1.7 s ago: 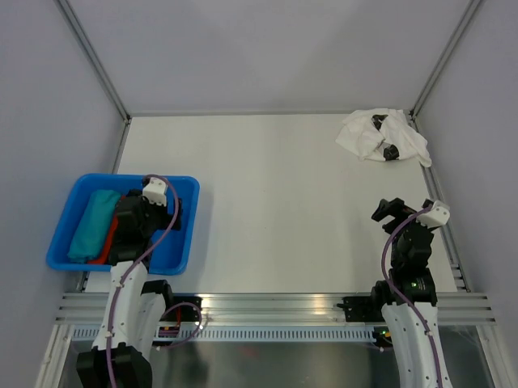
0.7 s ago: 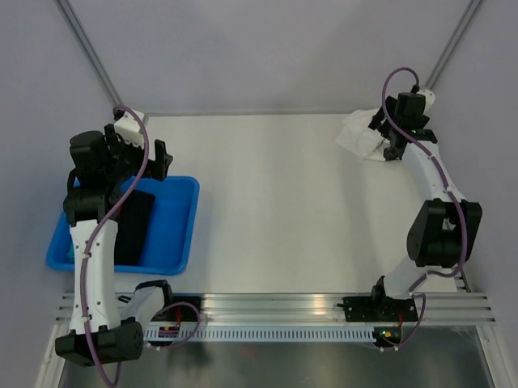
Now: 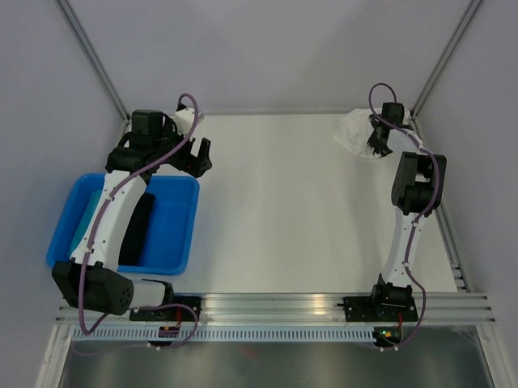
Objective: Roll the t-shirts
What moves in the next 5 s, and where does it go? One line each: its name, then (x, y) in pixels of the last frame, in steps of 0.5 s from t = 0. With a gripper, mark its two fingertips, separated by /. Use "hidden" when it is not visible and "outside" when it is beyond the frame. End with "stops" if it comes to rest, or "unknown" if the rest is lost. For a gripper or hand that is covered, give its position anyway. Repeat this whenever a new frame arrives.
white printed t-shirt: (376, 134) (348, 155) (319, 175) (291, 196) (290, 196) (287, 192) (280, 175) (290, 178) (311, 198) stops
robot's left gripper: (188, 150)/(211, 164) (197, 153)/(217, 167) (201, 155)/(221, 169) (208, 163)/(225, 175) (208, 166)/(225, 178) (204, 167)/(223, 180) (199, 164)/(219, 178) (191, 152)/(212, 167) (232, 176)/(244, 187) (256, 200)/(263, 210) (259, 195)/(259, 195)
robot's right gripper: (374, 146)/(374, 146) (334, 119)/(334, 119) (287, 152)/(303, 147) (312, 180)/(333, 179) (287, 202)/(306, 202) (288, 187)/(288, 187) (279, 125)/(279, 125) (331, 138)/(334, 137) (359, 173)/(365, 174) (319, 164)/(338, 167) (330, 169)/(345, 169)

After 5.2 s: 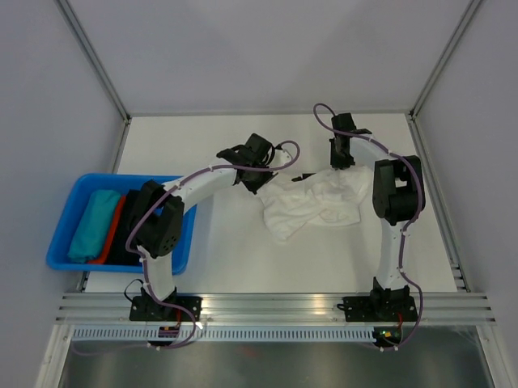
white printed t-shirt: (312, 198) (314, 172) (307, 142) (300, 163) (292, 198) (286, 225) (286, 225) (286, 225) (287, 223) (289, 222) (292, 219)
robot's left gripper: (258, 187)/(258, 187) (243, 120)/(243, 120) (228, 112)/(228, 112) (225, 122)/(225, 122) (220, 178)/(231, 188) (215, 183)/(227, 194) (234, 201)/(246, 217) (239, 222)/(245, 230) (242, 203)/(242, 203) (255, 194)/(267, 216) (256, 245)/(256, 245)
robot's right gripper: (338, 169)/(340, 169) (342, 122)/(342, 122) (306, 79)/(306, 79) (309, 108)/(314, 109) (307, 172)/(322, 172) (283, 204)/(298, 202) (292, 193)/(305, 192) (307, 195)/(307, 195) (322, 187)/(322, 187) (334, 197)/(334, 197) (338, 198)/(338, 198)

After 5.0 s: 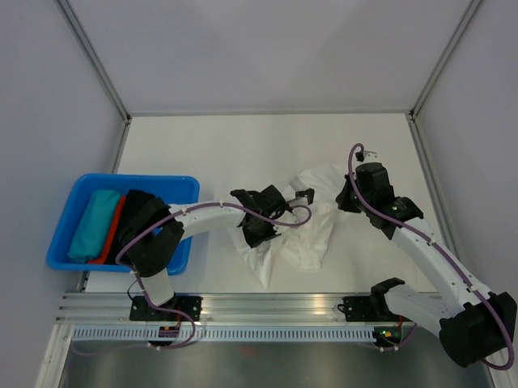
white printed t-shirt: (291, 220) (314, 204) (309, 176) (302, 178) (238, 153) (247, 173) (274, 198) (274, 198) (274, 198) (275, 196) (277, 192)
robot's left gripper: (256, 245)/(256, 245) (258, 230)/(258, 230) (259, 199)/(259, 199) (259, 196)/(259, 196) (197, 110)/(197, 110) (275, 204)/(275, 204) (289, 205)/(295, 227) (223, 205)/(228, 211) (217, 215)/(222, 221) (221, 218)/(226, 226) (225, 219)/(232, 230)
robot's right gripper: (338, 198)/(338, 198) (341, 131)/(341, 131) (356, 104)/(356, 104) (303, 87)/(303, 87) (250, 72)/(250, 72) (294, 130)/(294, 130) (308, 138)/(331, 140) (320, 203)/(322, 204) (301, 248)/(311, 249) (300, 244)/(300, 244) (303, 184)/(303, 184)

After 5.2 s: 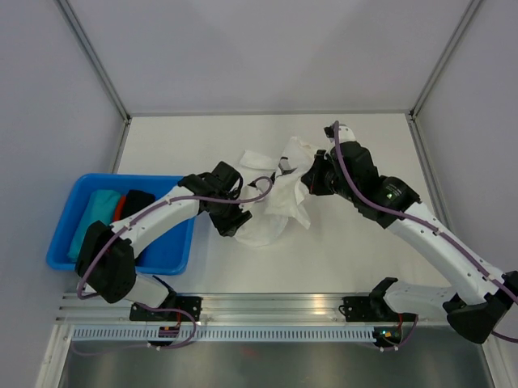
white printed t-shirt: (278, 190) (285, 191) (289, 190) (288, 197) (298, 209) (299, 211) (299, 211) (299, 212) (311, 160) (314, 152) (319, 151)
robot's left gripper: (228, 223)/(234, 235) (227, 225)/(233, 238) (229, 230)/(230, 233) (224, 222)/(224, 222) (235, 215)/(237, 220) (230, 191)/(234, 197) (233, 222)/(240, 232) (238, 221)/(238, 221) (219, 126)/(219, 126) (202, 80)/(202, 80) (209, 177)/(209, 177)
robot's right gripper: (303, 178)/(303, 178) (304, 154)/(304, 154) (318, 157)/(318, 157) (336, 154)/(336, 154) (343, 154)/(343, 154) (349, 162)/(349, 162) (347, 164)/(347, 164) (351, 168)/(351, 168) (376, 100)/(376, 100) (431, 75)/(431, 75) (382, 204)/(382, 204)

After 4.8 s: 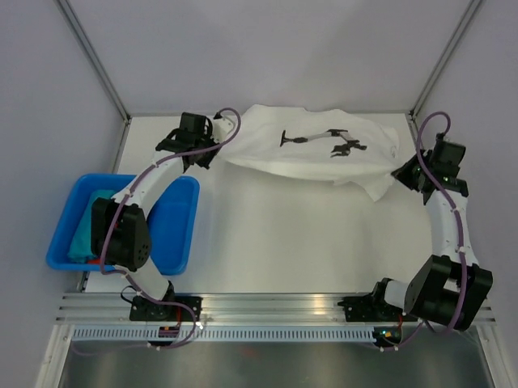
white printed t-shirt: (316, 147) (326, 157) (336, 166) (330, 157) (316, 107) (311, 123) (309, 162) (308, 180) stops
robot's left gripper: (210, 158)/(210, 158) (207, 182)/(207, 182) (194, 134)/(194, 134) (167, 101)/(167, 101) (185, 64)/(185, 64) (188, 82)/(188, 82) (202, 182)/(202, 182) (204, 203)/(204, 203) (208, 191)/(208, 191) (212, 187)/(212, 187) (212, 187)/(212, 187)
robot's right gripper: (394, 172)/(394, 172) (381, 212)/(381, 212) (449, 142)/(449, 142) (460, 107)/(460, 107) (424, 41)/(424, 41) (414, 63)/(414, 63) (375, 204)/(375, 204) (381, 217)/(381, 217) (381, 208)/(381, 208) (386, 196)/(397, 204) (377, 228)/(381, 233)

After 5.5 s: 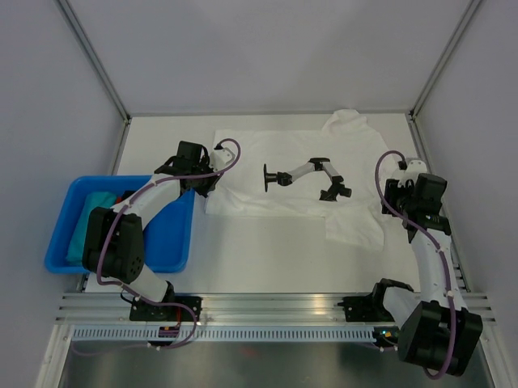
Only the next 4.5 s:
white printed t-shirt: (308, 177) (308, 177) (308, 177) (308, 177) (307, 174) (306, 172) (303, 169) stops
robot's left gripper: (214, 188)/(214, 188) (214, 187)/(214, 187) (213, 185)/(213, 185) (214, 185)/(214, 185) (213, 183)/(213, 183) (212, 181)/(212, 181) (211, 176)/(211, 176) (208, 180)/(208, 180) (203, 178)/(209, 182) (212, 169)/(222, 181)
robot's right gripper: (382, 201)/(395, 201) (377, 221)/(385, 219) (378, 226)/(387, 222) (376, 230)/(378, 229) (375, 221)/(375, 221) (374, 196)/(374, 196) (377, 181)/(377, 181) (379, 177)/(379, 177) (374, 176)/(381, 175) (401, 177)/(406, 180)

